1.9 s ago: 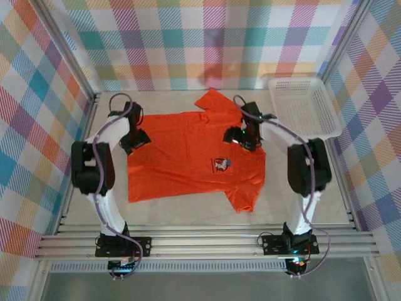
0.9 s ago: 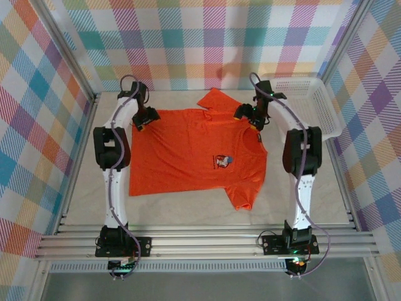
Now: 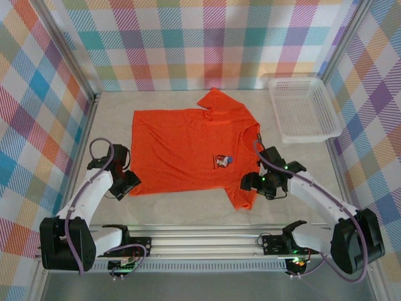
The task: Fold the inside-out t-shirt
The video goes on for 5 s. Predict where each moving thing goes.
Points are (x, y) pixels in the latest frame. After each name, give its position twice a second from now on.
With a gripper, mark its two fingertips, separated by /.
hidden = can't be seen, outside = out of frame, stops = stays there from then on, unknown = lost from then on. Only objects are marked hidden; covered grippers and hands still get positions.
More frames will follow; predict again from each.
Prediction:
orange t-shirt: (201, 150) (201, 150) (200, 150) (200, 145) (194, 124) (191, 108) (195, 144) (200, 153) (202, 149) (202, 146) (202, 145)
robot's left gripper: (125, 194)/(135, 186) (129, 199)/(136, 192) (129, 190)/(129, 190) (127, 186)/(127, 186) (107, 114)/(107, 114) (59, 70)/(59, 70) (58, 68)/(58, 68) (122, 103)/(122, 103) (139, 115)/(139, 115) (131, 104)/(142, 93) (131, 142)/(143, 131)
robot's right gripper: (244, 187)/(258, 192) (246, 194)/(258, 199) (243, 207)/(253, 210) (244, 204)/(244, 204) (256, 118)/(256, 118) (307, 76)/(307, 76) (318, 50)/(318, 50) (254, 72)/(254, 72) (242, 91)/(242, 91) (233, 76)/(243, 78) (230, 118)/(241, 120)

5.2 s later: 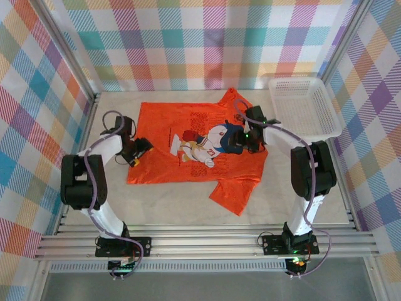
orange t-shirt: (202, 145) (202, 145) (202, 145) (202, 145) (201, 146) (199, 147) (195, 148) (195, 141) (195, 137) stops
robot's left gripper: (139, 160)/(150, 150) (132, 165)/(143, 155) (120, 186)/(129, 178) (127, 185)/(131, 180) (126, 181)/(126, 181) (122, 177)/(122, 177) (117, 176)/(117, 176) (121, 156)/(121, 156) (122, 147)/(122, 147) (125, 147)/(125, 147) (111, 144)/(127, 137)
robot's right gripper: (232, 143)/(243, 147) (241, 158)/(254, 163) (241, 186)/(253, 189) (240, 197)/(251, 200) (234, 208)/(244, 209) (242, 205)/(242, 205) (245, 196)/(245, 196) (240, 146)/(240, 146) (236, 125)/(236, 125) (234, 119)/(234, 119) (227, 117)/(237, 121)

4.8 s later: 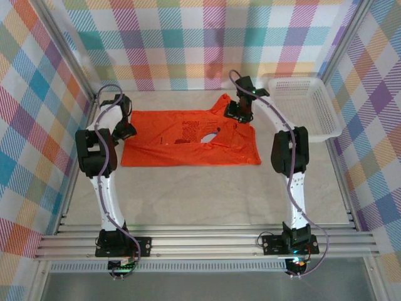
orange t-shirt: (195, 136) (194, 138) (192, 144) (190, 156) (190, 156) (190, 156) (190, 156) (190, 156) (190, 156) (198, 161) (198, 161)
robot's left gripper: (116, 145)/(128, 139) (145, 150)/(160, 141) (140, 164)/(152, 153) (134, 168)/(148, 157) (134, 167)/(148, 156) (133, 167)/(148, 156) (133, 167)/(148, 157) (133, 158)/(147, 147) (131, 167)/(146, 156) (122, 177)/(136, 166) (123, 138)/(137, 127)
robot's right gripper: (227, 116)/(236, 119) (230, 141)/(240, 145) (240, 168)/(250, 172) (237, 165)/(245, 168) (222, 165)/(229, 167) (225, 165)/(225, 165) (214, 143)/(214, 143) (200, 126)/(212, 128) (225, 166)/(238, 169) (241, 180)/(254, 184) (233, 135)/(242, 137)

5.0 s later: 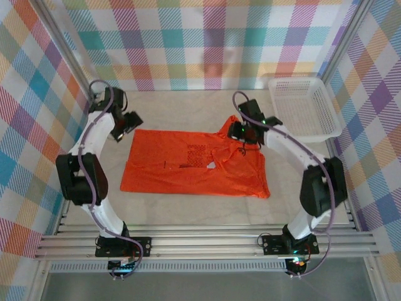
orange t-shirt: (198, 161) (198, 161) (198, 161) (198, 162) (198, 162) (198, 161) (197, 164) (196, 171) stops
robot's left gripper: (123, 137)/(137, 126) (131, 133)/(144, 125) (132, 135)/(144, 127) (134, 135)/(137, 132) (136, 133)/(136, 132) (136, 124)/(136, 124) (133, 131)/(133, 131) (129, 157)/(129, 157) (123, 172)/(132, 167) (125, 160)/(137, 154) (128, 183)/(138, 176)
robot's right gripper: (233, 133)/(242, 136) (232, 117)/(238, 119) (229, 120)/(235, 122) (228, 123)/(235, 126) (231, 124)/(232, 125) (230, 114)/(230, 114) (237, 127)/(237, 128) (237, 175)/(237, 175) (241, 180)/(249, 183) (237, 155)/(248, 159) (230, 160)/(242, 163)

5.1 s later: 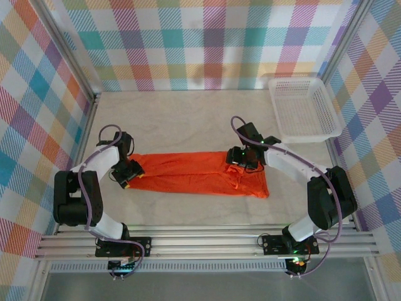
robot's left gripper: (129, 185)/(139, 177) (127, 183)/(138, 173) (127, 182)/(137, 172) (130, 172)/(130, 171) (133, 139)/(134, 139) (137, 144)/(137, 144) (132, 169)/(132, 169) (131, 172)/(132, 172) (128, 177)/(128, 177) (122, 183)/(134, 177) (135, 162)/(147, 156)
robot's right gripper: (230, 160)/(242, 163) (230, 164)/(241, 168) (229, 165)/(241, 168) (230, 167)/(241, 169) (232, 168)/(243, 171) (232, 169)/(243, 172) (230, 164)/(241, 167) (238, 165)/(238, 165) (253, 183)/(253, 183) (246, 182)/(258, 185) (233, 163)/(243, 166)

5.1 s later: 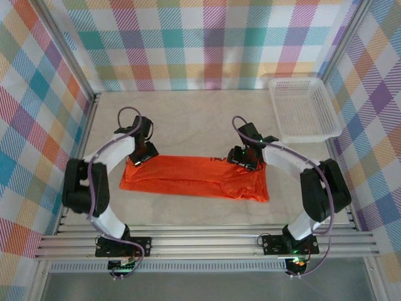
orange t-shirt: (196, 177) (192, 172) (188, 171) (188, 171) (185, 171) (202, 171) (209, 171) (195, 170) (186, 169) stops
robot's left gripper: (141, 162)/(152, 156) (136, 161)/(147, 155) (133, 149)/(146, 143) (136, 156)/(149, 148) (137, 155)/(149, 147) (149, 161)/(160, 154) (152, 160)/(163, 154) (146, 160)/(157, 152) (135, 160)/(145, 151) (136, 167)/(146, 158) (137, 167)/(146, 158)
robot's right gripper: (231, 160)/(241, 164) (241, 156)/(253, 162) (241, 159)/(260, 165) (238, 170)/(250, 172) (238, 172)/(238, 172) (259, 167)/(259, 167) (260, 164)/(260, 164) (234, 151)/(234, 151) (195, 149)/(195, 149) (171, 156)/(171, 156) (180, 158)/(180, 158)

